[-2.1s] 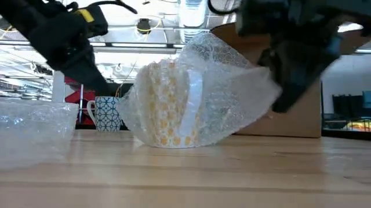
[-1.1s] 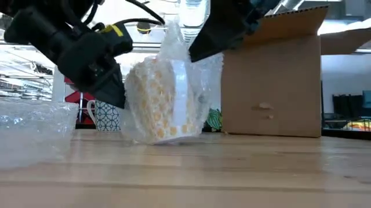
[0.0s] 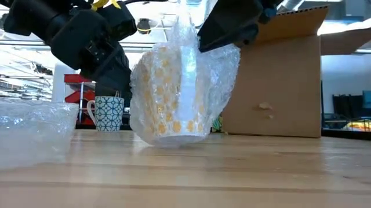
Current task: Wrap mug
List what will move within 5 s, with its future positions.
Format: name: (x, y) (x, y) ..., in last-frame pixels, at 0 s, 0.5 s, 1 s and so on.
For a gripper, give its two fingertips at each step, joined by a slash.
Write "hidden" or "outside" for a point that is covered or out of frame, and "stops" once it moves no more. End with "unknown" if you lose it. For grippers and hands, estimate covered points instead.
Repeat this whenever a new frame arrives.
white mug with yellow dots: (173, 96) (173, 96) (176, 97) (177, 99) (181, 99) (182, 101) (182, 102) (182, 102) (175, 100) (163, 97) (151, 88)
bubble wrap sheet: (181, 88) (182, 87) (183, 88) (187, 91) (192, 92) (201, 87) (210, 84) (208, 85) (192, 82) (172, 77) (150, 69)
left gripper: (134, 105)/(138, 102) (138, 104)/(142, 101) (141, 100)/(144, 97) (148, 84)/(152, 81) (154, 84)/(157, 81) (151, 89)/(155, 85) (146, 95)/(149, 92) (145, 98)/(148, 94) (144, 96)/(148, 92) (143, 93)/(146, 90) (138, 80)/(141, 76)
right gripper: (200, 52)/(203, 49) (200, 50)/(203, 46) (199, 51)/(203, 48) (206, 56)/(212, 56) (209, 61)/(216, 61) (204, 52)/(211, 52) (274, 34)/(281, 34) (285, 66)/(291, 65) (238, 75)/(241, 74) (203, 47)/(201, 44) (169, 36)/(167, 32)

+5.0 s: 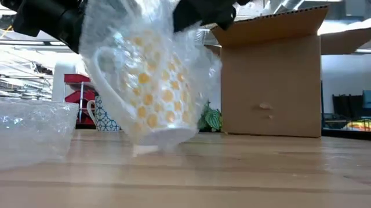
white mug with yellow dots: (151, 88) (141, 92) (152, 102) (151, 102) (154, 102) (156, 101) (153, 101) (149, 102) (146, 101) (143, 100) (142, 100)
bubble wrap sheet: (150, 69) (123, 68) (168, 82) (168, 79) (170, 78) (170, 80) (167, 84) (163, 87) (160, 86) (156, 86) (153, 86)
left gripper: (138, 80)/(141, 76) (132, 66)/(136, 62) (162, 30)/(145, 50) (129, 34)/(122, 30) (135, 45)/(132, 43) (156, 44)/(140, 56) (155, 46)/(140, 58) (149, 48)/(138, 58) (137, 52)/(130, 51) (124, 55)/(122, 45) (114, 61)/(116, 42)
right gripper: (169, 36)/(167, 32) (147, 38)/(144, 33) (204, 74)/(210, 75) (199, 58)/(205, 59) (185, 43)/(191, 45) (175, 47)/(182, 48) (174, 52)/(183, 54) (174, 56)/(183, 57) (171, 56)/(179, 58) (168, 57)/(176, 58) (165, 58)/(173, 60)

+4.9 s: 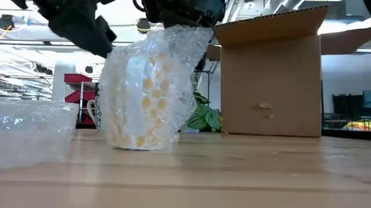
white mug with yellow dots: (140, 100) (147, 100) (153, 101) (159, 101) (162, 101) stops
bubble wrap sheet: (153, 86) (154, 86) (157, 87) (164, 87) (166, 88) (166, 88) (170, 86) (169, 87) (167, 93) stops
left gripper: (114, 58)/(116, 39) (114, 73)/(116, 53) (113, 81)/(115, 60) (110, 62)/(110, 40) (111, 65)/(110, 41) stops
right gripper: (165, 58)/(173, 59) (162, 61)/(170, 62) (161, 64)/(169, 65) (170, 63)/(178, 63) (173, 56)/(181, 56) (172, 62)/(180, 62) (177, 41)/(185, 40) (177, 30)/(184, 28) (167, 59)/(175, 59) (163, 54)/(178, 55) (162, 38)/(186, 42)

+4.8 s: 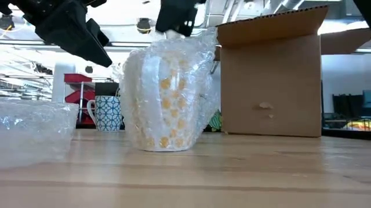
right gripper: (160, 32)/(187, 36) (166, 47)/(184, 49) (172, 62)/(181, 62) (168, 57)/(177, 57) (162, 71)/(171, 71) (171, 57)/(180, 54) (177, 38)/(187, 34) (179, 57)/(187, 57) (176, 68)/(184, 68) (168, 56)/(182, 54) (160, 44)/(179, 40)

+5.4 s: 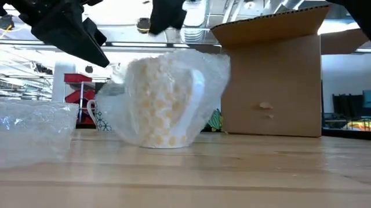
white mug with yellow dots: (164, 102) (164, 102) (164, 102) (159, 102) (157, 72) hidden hidden hidden hidden hidden hidden
bubble wrap sheet: (163, 97) (163, 97) (163, 97) (159, 101) (159, 71) hidden (243, 20) hidden hidden hidden hidden
open cardboard box: (271, 80) (271, 80) (271, 80) (271, 80) (271, 80) (271, 80) (271, 80) (269, 79) (263, 78) stops
small potted plant: (190, 112) (190, 112) (190, 112) (190, 112) (190, 112) (190, 112) (190, 112) (190, 112) (188, 112) (185, 112) (183, 113)
left gripper: (107, 66)/(106, 40) (109, 68)/(107, 42) (118, 77)/(112, 46) (120, 75)/(113, 45) (102, 54)/(105, 30) (75, 31)/(95, 20) (78, 38)/(103, 34) (80, 40)/(107, 35) (81, 39)/(108, 32) stops
right gripper: (153, 35)/(177, 29) (205, 24)/(229, 15) (171, 52)/(202, 55) (179, 78)/(199, 86) (178, 53)/(191, 58) outside (243, 29)/(255, 28) (250, 58)/(262, 58) (255, 80)/(268, 80) (258, 62)/(274, 61) (264, 32)/(281, 29)

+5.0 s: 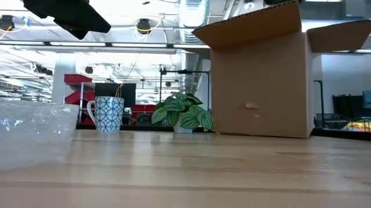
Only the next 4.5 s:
bubble wrap sheet: (34, 133) (34, 133) (38, 134) (42, 136) (46, 138) (98, 134) (119, 133) (119, 132) (117, 118) (153, 97)
left gripper: (81, 39)/(110, 31) (65, 35)/(90, 16) (51, 65)/(74, 51) (37, 95)/(59, 86) (23, 124)/(43, 121) (63, 73)/(84, 57) outside outside outside outside
right gripper: (264, 32)/(281, 29) outside outside outside outside (237, 8)/(243, 6) (135, 59)/(151, 65) (115, 105)/(128, 108) (109, 70)/(118, 71) outside

